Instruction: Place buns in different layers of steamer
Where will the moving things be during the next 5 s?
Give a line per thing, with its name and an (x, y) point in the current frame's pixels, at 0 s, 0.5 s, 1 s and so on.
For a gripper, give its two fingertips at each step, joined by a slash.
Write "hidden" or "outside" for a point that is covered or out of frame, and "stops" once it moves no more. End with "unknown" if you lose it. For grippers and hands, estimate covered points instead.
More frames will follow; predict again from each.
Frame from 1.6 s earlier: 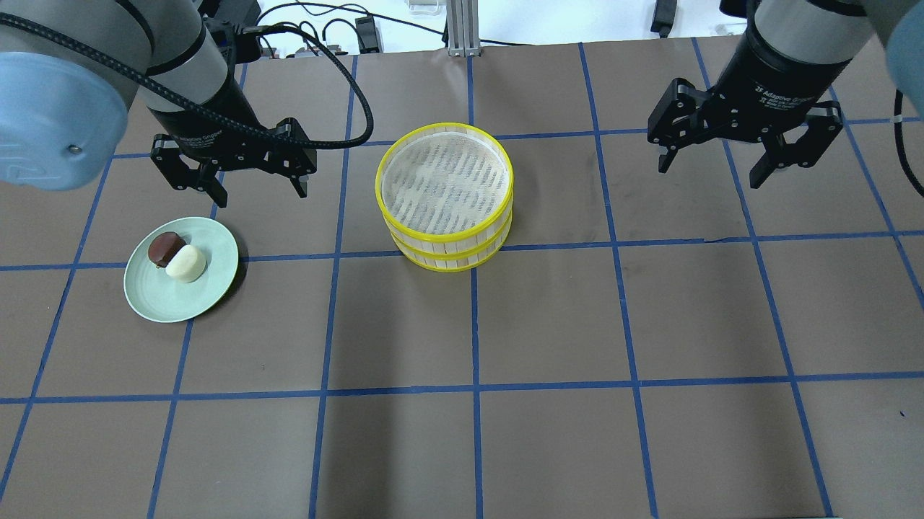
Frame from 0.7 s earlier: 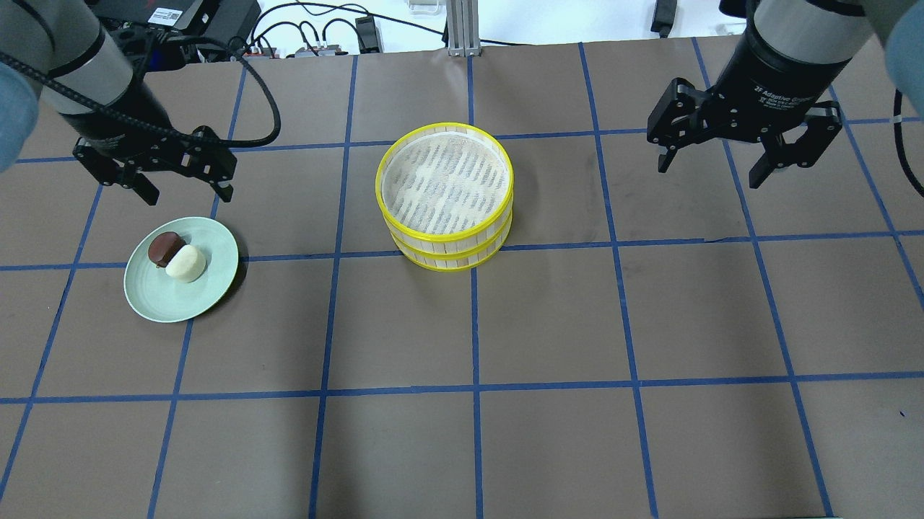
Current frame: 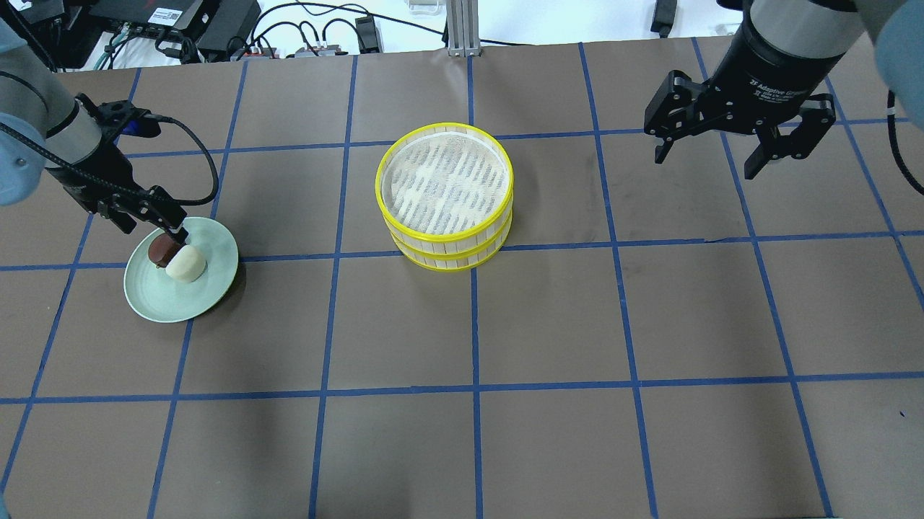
white bun: (186, 264) (186, 264) (186, 264) (184, 266) (185, 266) (179, 249) (180, 226) (207, 207) (241, 197) (296, 189) (365, 178)
yellow-rimmed steamer tier with liner: (445, 187) (445, 187) (445, 187) (445, 187) (445, 187) (445, 187) (443, 188) (443, 188) (455, 182) (505, 168) (565, 159)
robot's left gripper: (134, 230)/(183, 238) (159, 238)/(199, 248) (172, 249)/(209, 258) (170, 257)/(205, 266) (175, 261)/(203, 269) (174, 255)/(181, 257) (173, 222)/(179, 223) (205, 203)/(209, 203) (238, 189)/(242, 189) (290, 184)/(294, 184) (368, 176)/(372, 175)
robot's right gripper: (662, 157)/(743, 172) (651, 125)/(727, 142) (636, 112)/(710, 131) (537, 129)/(600, 146) (485, 170)/(540, 177) (486, 186)/(534, 188) (493, 192)/(525, 193) (508, 190)/(512, 190) (520, 186)/(525, 186) (583, 165)/(589, 165) (664, 153)/(670, 153)

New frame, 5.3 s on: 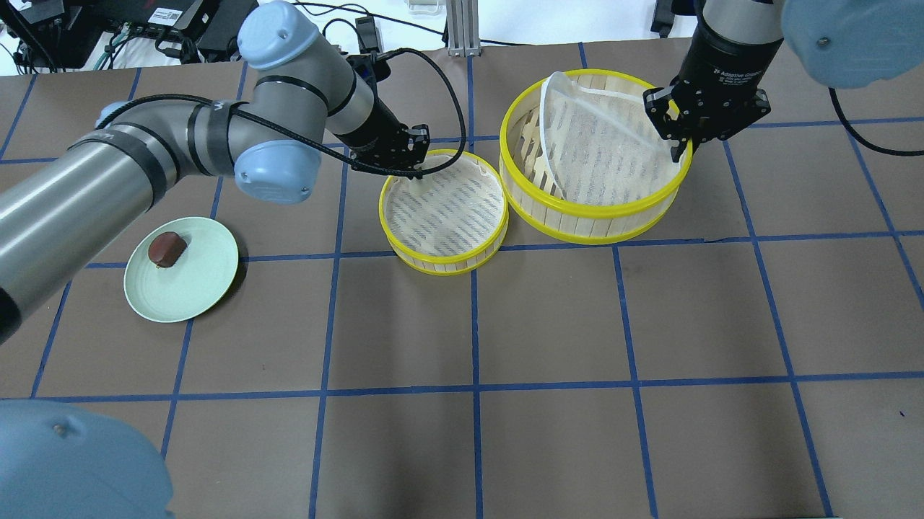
white bun: (411, 167) (439, 182) (465, 194) (448, 225) (440, 239) (440, 239) (440, 239) hidden hidden hidden hidden
yellow-rimmed steamer tier with liner: (595, 157) (596, 159) (596, 159) (595, 157) (576, 144) (512, 142) (454, 159) (435, 179) (437, 187) stops
robot's left gripper: (415, 176)/(418, 175) (435, 188)/(440, 186) (419, 184)/(456, 170) (392, 180)/(442, 164) (309, 175)/(364, 168) (205, 186)/(261, 185) (134, 217)/(187, 223) (112, 238)/(160, 246) (121, 233)/(165, 243) (138, 236)/(180, 245) (151, 240)/(190, 247)
robot's right gripper: (678, 156)/(684, 156) (679, 158)/(685, 158) (679, 158)/(685, 158) (678, 156)/(684, 156) (668, 150)/(674, 150) (583, 147)/(588, 147) (520, 167)/(525, 168) (505, 185)/(509, 185) (505, 192)/(510, 192) stops

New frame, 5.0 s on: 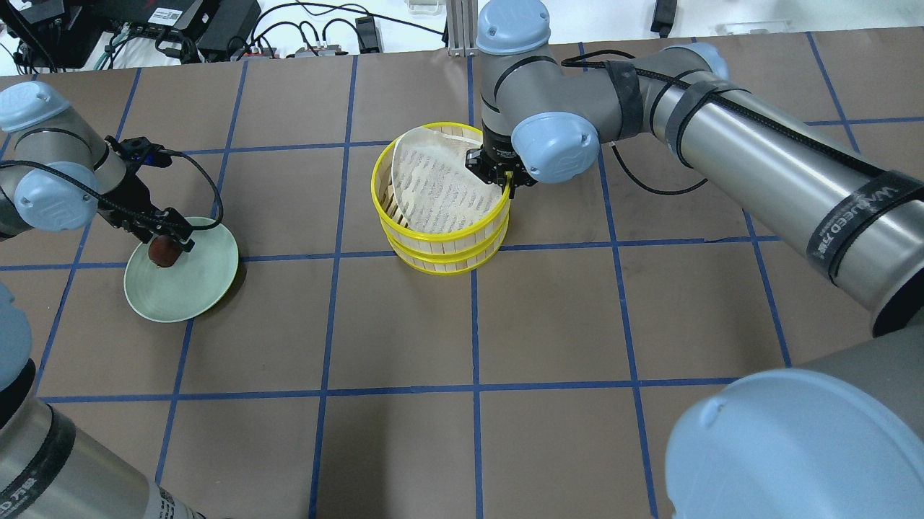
brown bun: (165, 249) (166, 251) (169, 243) (181, 220) (211, 198) (284, 179) (358, 160) (410, 164) (437, 168) (446, 163) (440, 172)
robot's left gripper: (150, 240)/(190, 247) (154, 241)/(190, 248) (165, 238)/(176, 240) (167, 211)/(175, 212) (201, 190)/(207, 190) (272, 160)/(278, 159) (354, 149)/(359, 146) (414, 160)/(420, 157) (426, 170)/(433, 166) (405, 173)/(447, 150) (403, 169)/(446, 145)
robot's right gripper: (509, 192)/(513, 192) (507, 189)/(512, 190) (505, 193)/(514, 193) (493, 190)/(526, 193) (493, 160)/(549, 167) (582, 128)/(650, 140) (647, 155)/(726, 167) stops

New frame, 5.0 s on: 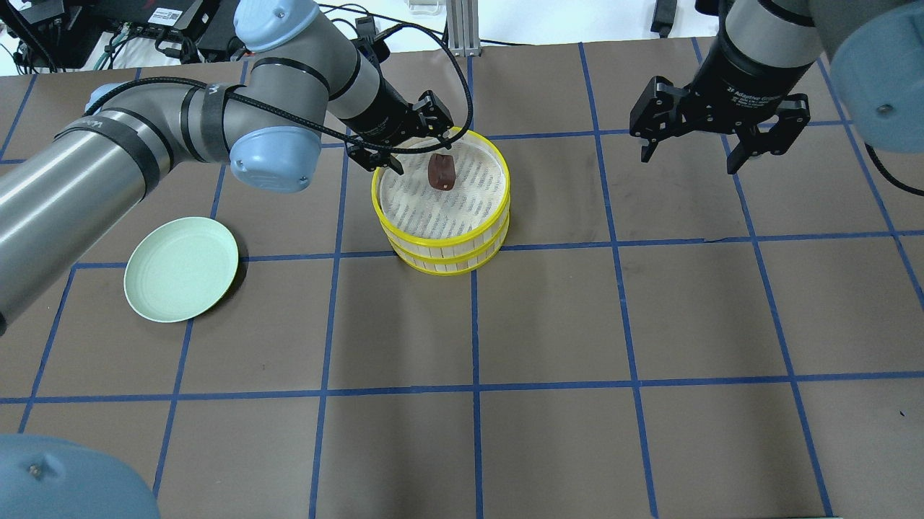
brown bun: (442, 172) (409, 182) stops
robot's left gripper: (403, 169)/(447, 145) (367, 163)/(418, 141) (300, 162)/(361, 150) (233, 167)/(297, 156) (197, 179)/(266, 169) (186, 180)/(257, 172) (204, 183)/(275, 177) stops

